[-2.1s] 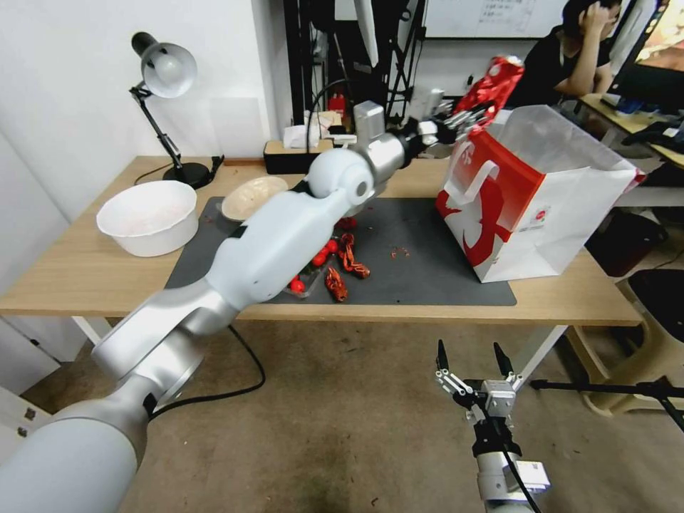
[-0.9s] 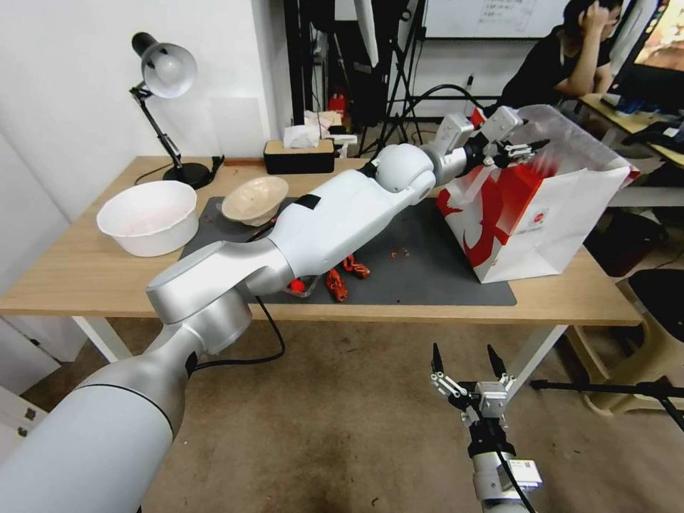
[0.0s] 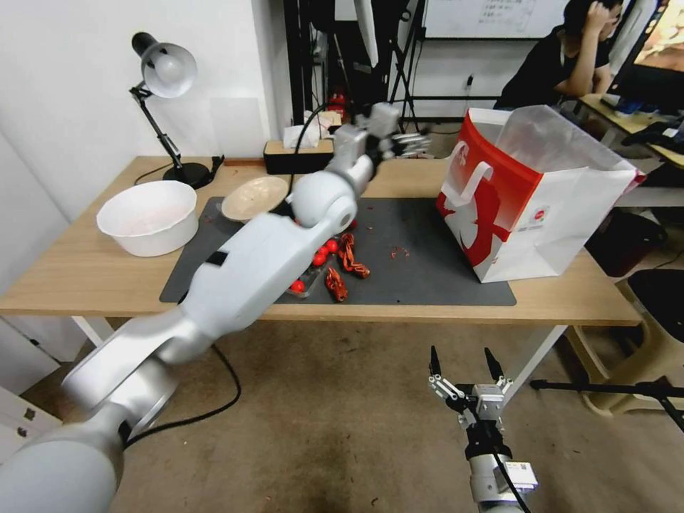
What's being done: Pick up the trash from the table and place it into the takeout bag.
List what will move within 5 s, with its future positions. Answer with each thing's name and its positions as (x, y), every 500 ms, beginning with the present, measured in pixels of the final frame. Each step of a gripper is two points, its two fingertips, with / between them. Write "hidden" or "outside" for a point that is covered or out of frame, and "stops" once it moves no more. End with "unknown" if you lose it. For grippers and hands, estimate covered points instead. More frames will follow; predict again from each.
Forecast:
beige paper bowl: (255, 201) (255, 201) (255, 201) (255, 201) (255, 201) (255, 201) (255, 201) (255, 201) (258, 198) (265, 192) (272, 186)
robot's left gripper: (369, 114)/(414, 129) (268, 172)/(312, 179) (225, 208)/(271, 209) (206, 245)/(252, 242) (197, 256)/(244, 251) (204, 256)/(248, 246) (231, 236)/(261, 211) (244, 234)/(268, 205) (244, 226)/(264, 199) (249, 216)/(257, 204) (256, 210)/(256, 210)

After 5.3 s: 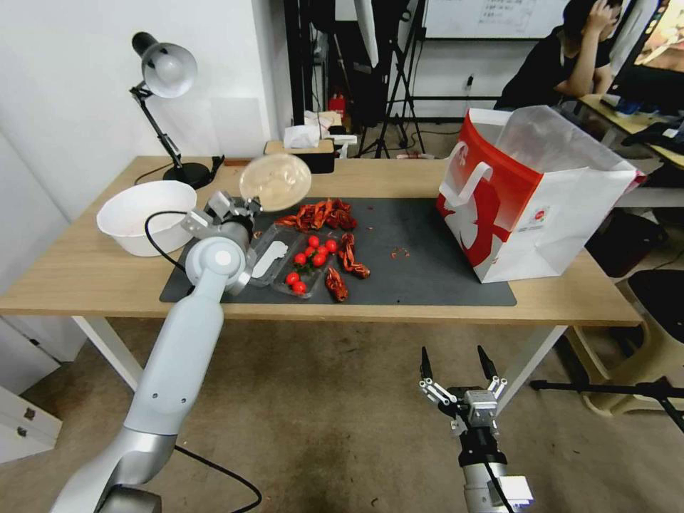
beige paper bowl: (276, 182) (317, 115) (419, 81) (524, 77) (533, 125) hidden hidden hidden hidden hidden hidden
robot's left gripper: (256, 209)/(257, 209) (278, 152)/(278, 152) (408, 67)/(408, 67) (488, 85)/(488, 86) (496, 99)/(508, 107) (467, 91)/(504, 111) (449, 88)/(498, 113) (342, 131)/(389, 146) (234, 215)/(283, 223) (195, 282)/(247, 285) (173, 311)/(226, 312)
robot's right gripper: (479, 347)/(426, 348) (484, 341)/(430, 344) (485, 344)/(431, 346) (487, 348)/(433, 349) (486, 352)/(432, 353) (485, 353)/(432, 353) (485, 353)/(432, 353) (486, 353)/(432, 354) (486, 350)/(430, 352) (488, 336)/(432, 339) (487, 323)/(434, 325)

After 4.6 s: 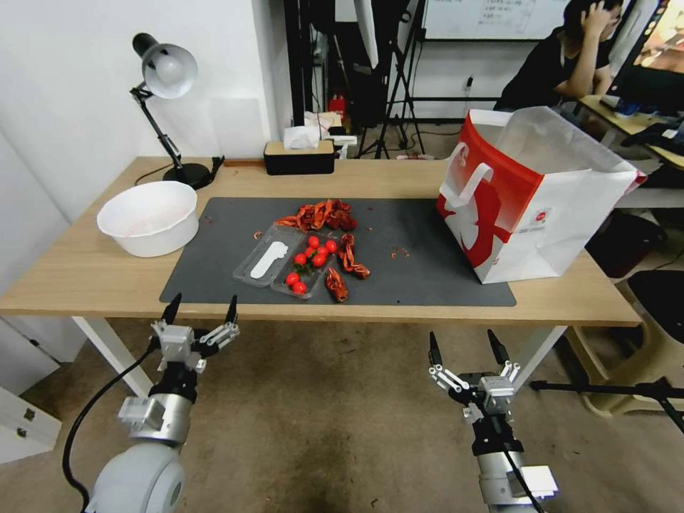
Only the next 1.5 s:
robot's left gripper: (188, 289)/(240, 292) (173, 312)/(225, 313) stops

